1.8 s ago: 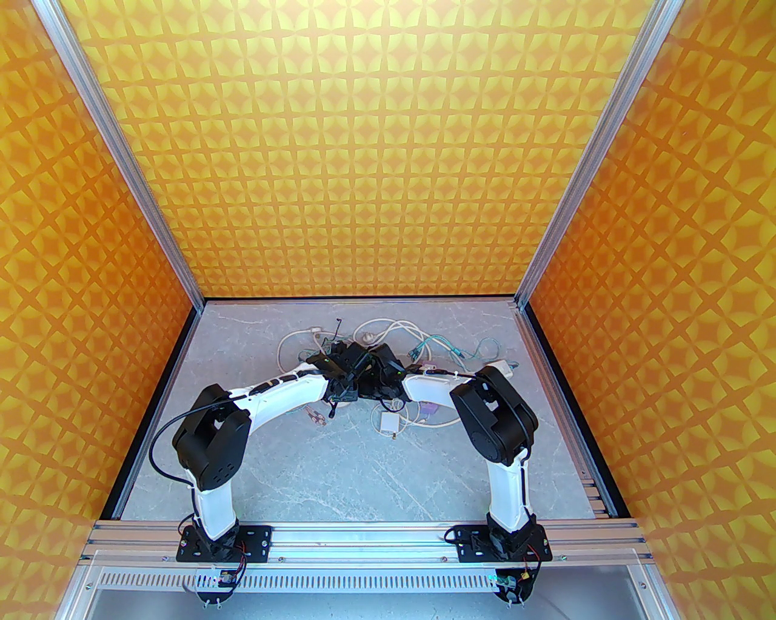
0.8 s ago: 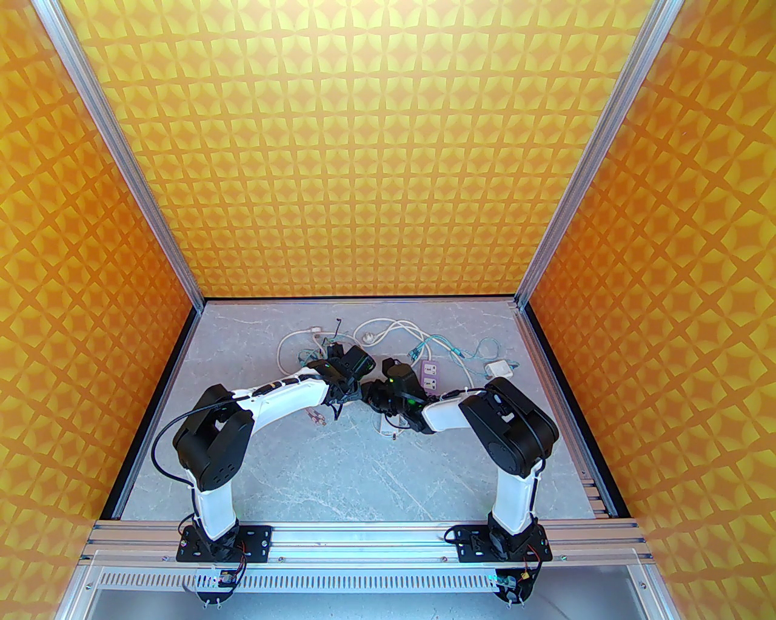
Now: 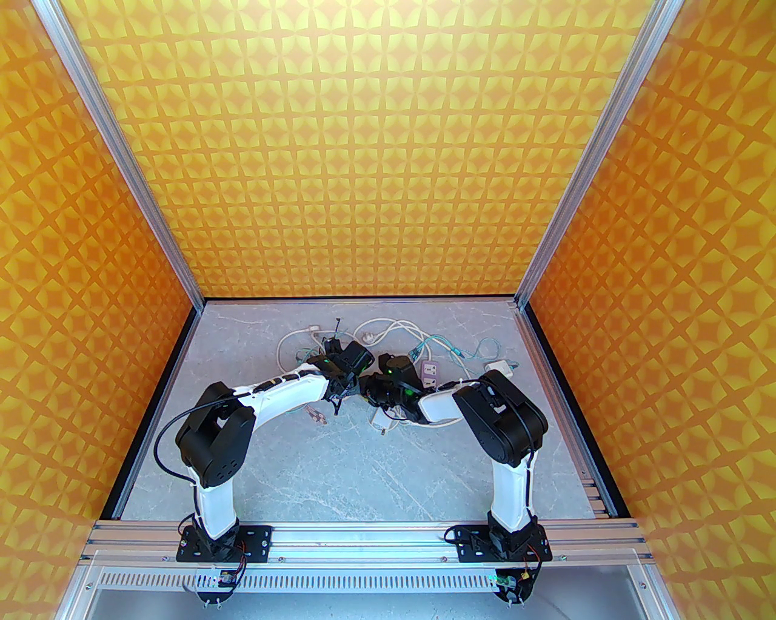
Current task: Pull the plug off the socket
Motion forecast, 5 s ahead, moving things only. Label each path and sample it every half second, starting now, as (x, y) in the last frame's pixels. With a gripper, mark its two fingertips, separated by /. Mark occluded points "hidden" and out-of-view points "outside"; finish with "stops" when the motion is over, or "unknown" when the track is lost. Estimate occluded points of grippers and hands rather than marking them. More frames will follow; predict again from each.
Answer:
left gripper: (350, 377)/(350, 363) (350, 377)/(350, 363) (356, 381)/(356, 368) (354, 386)/(354, 369) (351, 391)/(351, 370) (351, 392)/(351, 371) (350, 393)/(350, 371) (349, 393)/(349, 371) (348, 391)/(348, 371) (350, 389)/(350, 373) (354, 387)/(354, 374)

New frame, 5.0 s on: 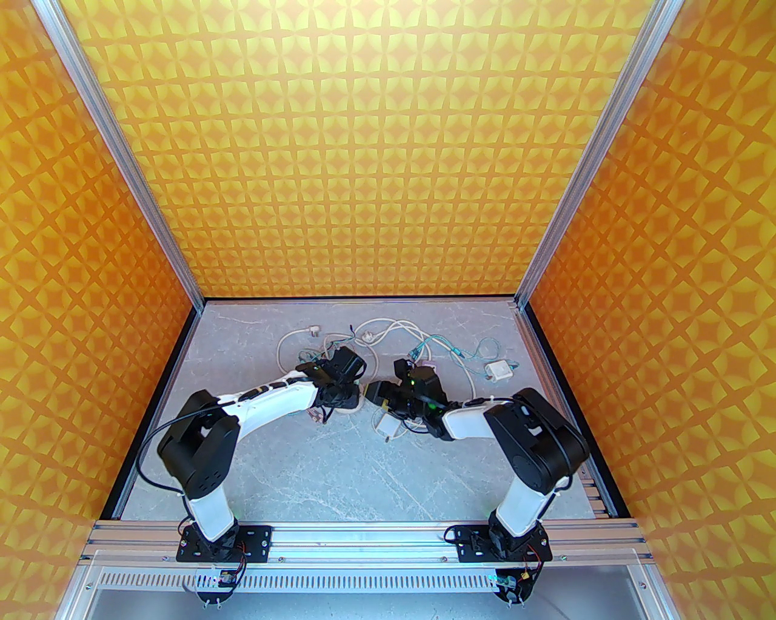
round pale pink socket: (347, 397) (344, 392) (341, 387) (341, 385) stops
left gripper: (354, 387)/(354, 374) (354, 383)/(354, 369) (351, 378)/(351, 364) (350, 376)/(350, 362) (348, 372)/(348, 358) (347, 370)/(347, 357) (350, 366)/(350, 353) (339, 363)/(339, 350) (286, 356)/(287, 342) (248, 320)/(250, 304) (213, 299)/(215, 282)
right gripper: (365, 396)/(369, 385) (361, 397)/(366, 387) (357, 393)/(361, 384) (356, 393)/(360, 385) (355, 389)/(358, 380) (353, 387)/(357, 379) (351, 387)/(355, 379) (351, 387)/(355, 380) (355, 386)/(358, 377) (357, 383)/(361, 374) (360, 379)/(364, 368)

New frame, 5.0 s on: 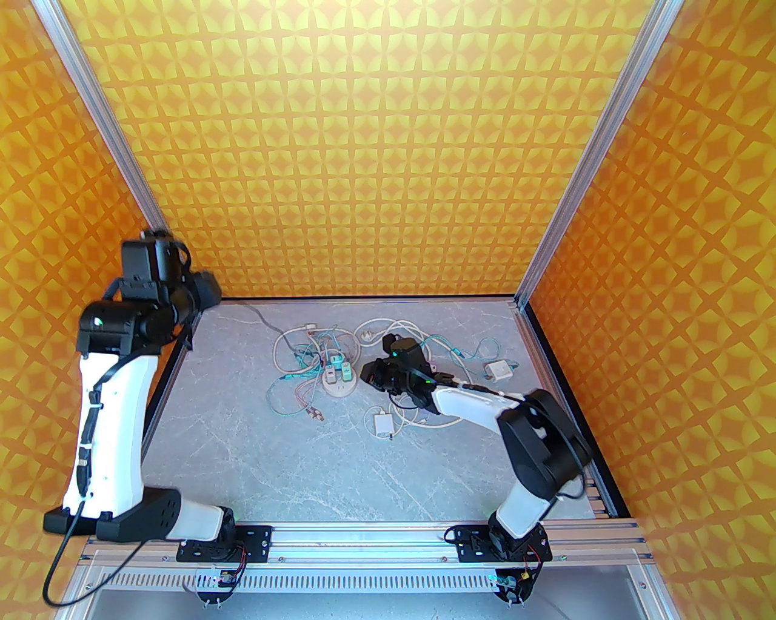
left gripper: (213, 299)/(215, 282) (214, 384)/(219, 371) (216, 421)/(227, 403) (207, 427)/(234, 378) (310, 386)/(306, 374) (330, 383)/(326, 372) (333, 374)/(330, 365) stops
right gripper: (360, 379)/(364, 368) (364, 369)/(369, 355) (364, 371)/(369, 356) (363, 377)/(366, 360) (353, 384)/(354, 362) (349, 384)/(349, 363) (346, 382)/(346, 362) stops

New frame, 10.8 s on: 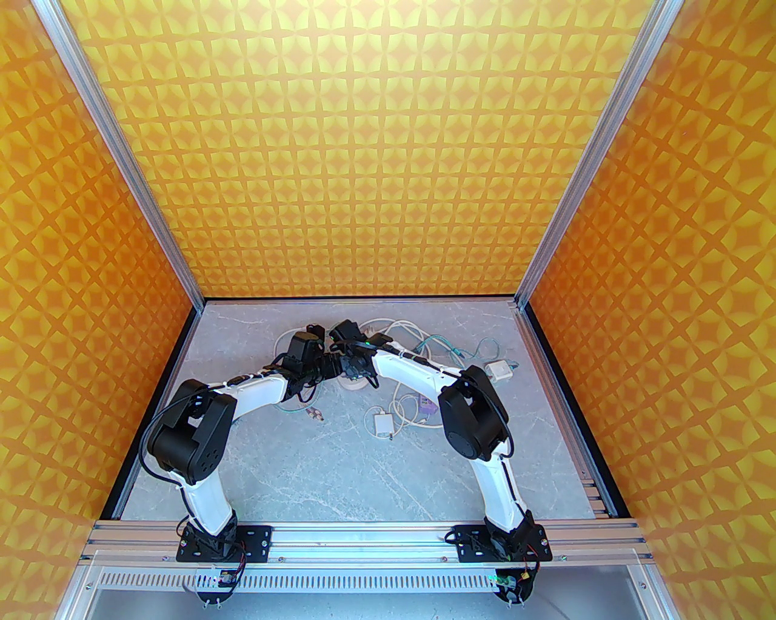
left gripper: (346, 367)/(342, 357) (344, 370)/(340, 361) (342, 374)/(338, 364) (344, 373)/(341, 364) (350, 370)/(347, 360) (351, 369)/(347, 360) (339, 384)/(335, 372) (338, 394)/(332, 384) (342, 397)/(333, 388) (346, 391)/(336, 384) (347, 390)/(337, 383)

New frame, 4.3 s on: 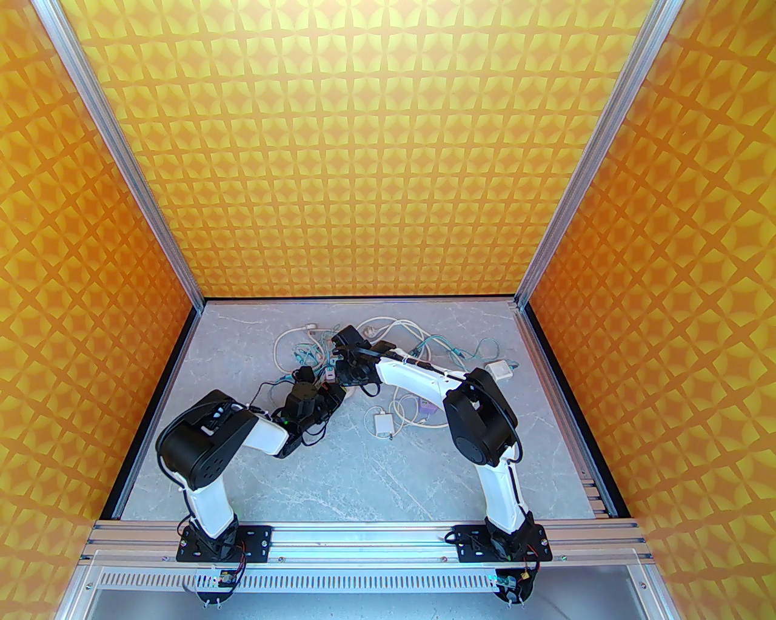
left gripper: (346, 392)/(336, 385) (347, 390)/(337, 383) (346, 389)/(337, 382) (343, 390)/(334, 382) (338, 386)/(330, 376) (328, 375)/(320, 359) (321, 382)/(313, 363) (326, 385)/(321, 366) (333, 381)/(329, 362) (339, 377)/(337, 359) (342, 375)/(341, 357)
right gripper: (346, 379)/(346, 364) (346, 379)/(346, 364) (341, 378)/(341, 364) (345, 369)/(345, 355) (367, 347)/(367, 333) (387, 338)/(388, 324) (384, 351)/(386, 336) (375, 349)/(379, 330) (366, 360)/(370, 345) (358, 371)/(360, 361) (354, 375)/(356, 367)

